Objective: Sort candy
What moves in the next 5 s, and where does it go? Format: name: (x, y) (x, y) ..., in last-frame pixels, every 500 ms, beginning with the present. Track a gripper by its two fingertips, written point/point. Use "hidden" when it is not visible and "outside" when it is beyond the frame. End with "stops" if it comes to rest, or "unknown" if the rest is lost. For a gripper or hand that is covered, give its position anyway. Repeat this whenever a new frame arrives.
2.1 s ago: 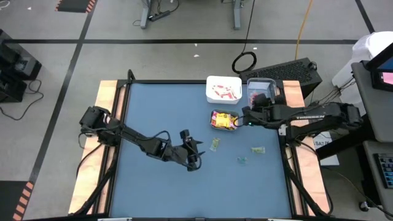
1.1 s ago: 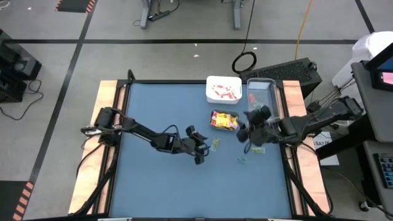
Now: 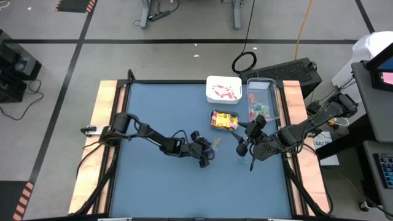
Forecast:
robot's left gripper: (211, 144)/(213, 150) (211, 148)/(211, 149) (205, 148)/(206, 155) (203, 138)/(202, 144) (205, 133)/(203, 140) (205, 147)/(202, 153) (209, 140)/(206, 145) (209, 141)/(206, 147) (210, 143)/(209, 145) (211, 146)/(211, 147) (207, 139)/(207, 140)
robot's right gripper: (232, 132)/(237, 123) (231, 132)/(237, 124) (231, 134)/(236, 125) (226, 146)/(231, 137) (226, 151)/(229, 141) stops

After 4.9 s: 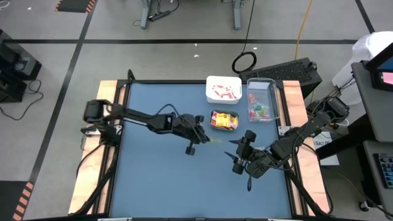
yellow-green wrapped candy: (214, 141) (199, 136) (198, 137) (198, 136) (199, 135) (199, 134) (200, 133) (204, 138) (207, 140) stops
robot's left gripper: (209, 141)/(209, 141) (193, 136)/(193, 137) (191, 138)/(191, 138) (192, 135)/(192, 135) (193, 134)/(192, 135) (193, 134)/(193, 135) (194, 133)/(194, 134) (197, 140)/(197, 140) (201, 141)/(201, 141) (202, 140)/(201, 141) (203, 136)/(202, 141)
robot's right gripper: (225, 152)/(229, 142) (225, 152)/(229, 142) (225, 152)/(229, 142) (225, 152)/(229, 142) (225, 152)/(229, 142) (225, 152)/(229, 142) (215, 148)/(219, 136) (208, 146)/(211, 131) (207, 147)/(207, 136) (207, 143)/(207, 138) (207, 142)/(207, 140)

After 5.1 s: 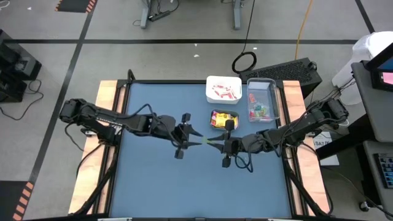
yellow-green wrapped candy: (208, 141) (215, 129) (249, 97) hidden hidden hidden hidden (257, 107) stops
robot's left gripper: (203, 136)/(201, 143) (193, 144)/(190, 156) (190, 145)/(188, 156) (191, 144)/(189, 155) (190, 144)/(189, 155) (190, 144)/(188, 155) (193, 147)/(192, 158) stops
robot's right gripper: (207, 142)/(207, 140) (216, 131)/(217, 129) (247, 100)/(249, 98) (256, 103)/(258, 102) (256, 105)/(258, 104) (254, 108)/(260, 104) (240, 143)/(242, 134) (243, 172)/(244, 163) (243, 165)/(245, 157) stops

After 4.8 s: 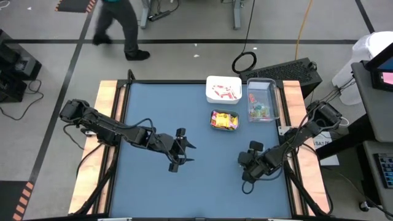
teal wrapped candy: hidden hidden hidden (225, 158) (229, 143) (231, 131) (231, 130) stops
robot's right gripper: (243, 164)/(245, 158) (243, 164)/(243, 161) (237, 168)/(237, 166) (222, 161)/(222, 159) (232, 141)/(232, 139) (231, 132)/(231, 130) stops

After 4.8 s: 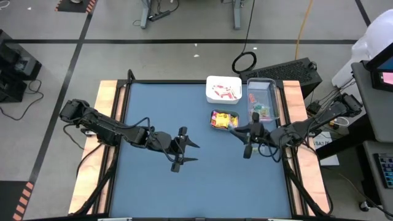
teal wrapped candy: (231, 127) hidden hidden hidden hidden (263, 112) stops
robot's left gripper: (200, 148)/(197, 159) (200, 148)/(198, 159) (200, 148)/(198, 159) (200, 148)/(198, 159) (199, 148)/(197, 159) (198, 150)/(197, 162) (196, 156)/(195, 168) stops
robot's right gripper: (230, 131)/(231, 129) (240, 118)/(241, 116) (256, 100)/(257, 99) (259, 100)/(261, 99) (253, 107)/(258, 103) (246, 141)/(247, 134) (252, 166)/(251, 159) (256, 160)/(259, 151) (256, 159)/(259, 149) (256, 162)/(258, 153) (256, 161)/(258, 153)

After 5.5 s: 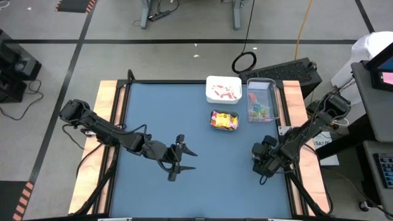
green wrapped candy: (257, 155) (254, 157) (252, 159) (246, 153) (239, 145) (240, 140) (239, 141) (237, 142) stops
robot's right gripper: (253, 159)/(256, 150) (253, 159)/(255, 153) (252, 159)/(253, 157) (237, 160)/(238, 157) (239, 150)/(239, 146) (241, 143)/(242, 139) (236, 147)/(237, 144) stops

